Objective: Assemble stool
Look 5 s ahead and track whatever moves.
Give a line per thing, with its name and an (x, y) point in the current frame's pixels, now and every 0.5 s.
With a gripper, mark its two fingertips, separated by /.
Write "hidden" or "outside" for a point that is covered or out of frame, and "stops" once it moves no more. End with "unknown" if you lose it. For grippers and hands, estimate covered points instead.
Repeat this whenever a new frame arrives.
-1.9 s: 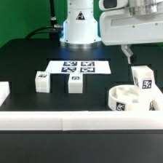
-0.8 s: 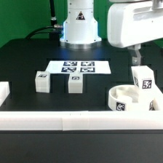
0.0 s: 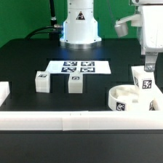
round white stool seat: (132, 100) (132, 100) (132, 100) (132, 101) (132, 101) (132, 101) (132, 100) (130, 99) (130, 99) (131, 98) (130, 97)
white tagged stool leg: (144, 81) (144, 82) (145, 82) (145, 82) (145, 82) (145, 82) (146, 82) (147, 82) (149, 82) (150, 81) (151, 81)
gripper: (149, 70)/(145, 64) (155, 76)/(141, 69) (151, 76)/(142, 72) (149, 76)/(144, 72) (144, 75)/(148, 72) (142, 75)/(150, 72) (140, 73)/(155, 73) (140, 72)/(156, 74) (141, 72)/(155, 74) (149, 71)/(159, 74) (152, 70)/(159, 74)

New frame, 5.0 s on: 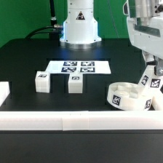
gripper: (152, 70)/(159, 74) (153, 71)/(151, 75) (155, 71)/(149, 75) (139, 60)/(133, 64) (132, 61)/(126, 65) (118, 61)/(115, 64) (101, 62)/(100, 64) (93, 66)/(112, 69) (88, 67)/(114, 68) (79, 69)/(109, 68) (62, 73)/(91, 71)

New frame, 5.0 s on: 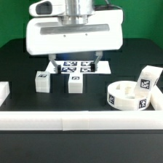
white tagged stool leg: (76, 82) (76, 82) (76, 82) (76, 82) (76, 82) hidden hidden (84, 67) (85, 67) (89, 65) (96, 63)
gripper: (62, 73)/(91, 71) (56, 75)/(84, 73) (57, 75)/(85, 75) (60, 77)/(87, 75) (62, 79)/(87, 79) (61, 85)/(87, 85) (66, 86)/(82, 86) (69, 82)/(83, 81) (81, 63)/(95, 62) (82, 68)/(97, 68) (86, 62)/(101, 62)

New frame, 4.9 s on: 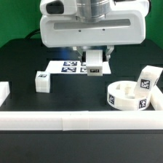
white tagged stool leg: (94, 63) (102, 62) (106, 64) (119, 65) (119, 67) (120, 69) (119, 73) (120, 76) stops
gripper: (86, 61)/(102, 61) (94, 57)/(110, 57) (99, 56)/(116, 56) (112, 57)/(129, 57) (112, 59)/(128, 59) (112, 60)/(128, 60) (112, 65)/(127, 65) (112, 67)/(128, 67) (110, 69)/(129, 68) (104, 66)/(134, 65) (99, 55)/(131, 55)

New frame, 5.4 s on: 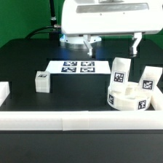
white tagged stool leg: (149, 82) (149, 82) (149, 82) (149, 82) (149, 82) (149, 82) (149, 82) (149, 81) (149, 81) (149, 80) (148, 77)
white tagged stool leg: (120, 77) (120, 77) (120, 77) (120, 77) (120, 77) (119, 76) (120, 77) (123, 78) (124, 78) (125, 80) (127, 80)
gripper: (94, 58)/(126, 57) (97, 60)/(128, 57) (98, 60)/(129, 58) (102, 60)/(133, 62) (107, 65)/(134, 67) (112, 65)/(127, 67) (114, 65)/(127, 68) (118, 65)/(126, 69) (121, 66)/(123, 71) (127, 67)/(121, 72) (130, 65)/(120, 72)

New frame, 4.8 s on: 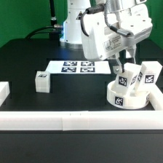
gripper: (129, 67)/(121, 72) (134, 54)/(124, 64) (128, 55)/(134, 61) (127, 55)/(145, 59) (123, 57)/(151, 59) (120, 60)/(150, 58) (115, 62)/(143, 58) (115, 67)/(136, 61) (113, 72)/(132, 65) (119, 73)/(132, 69) (121, 73)/(132, 70)

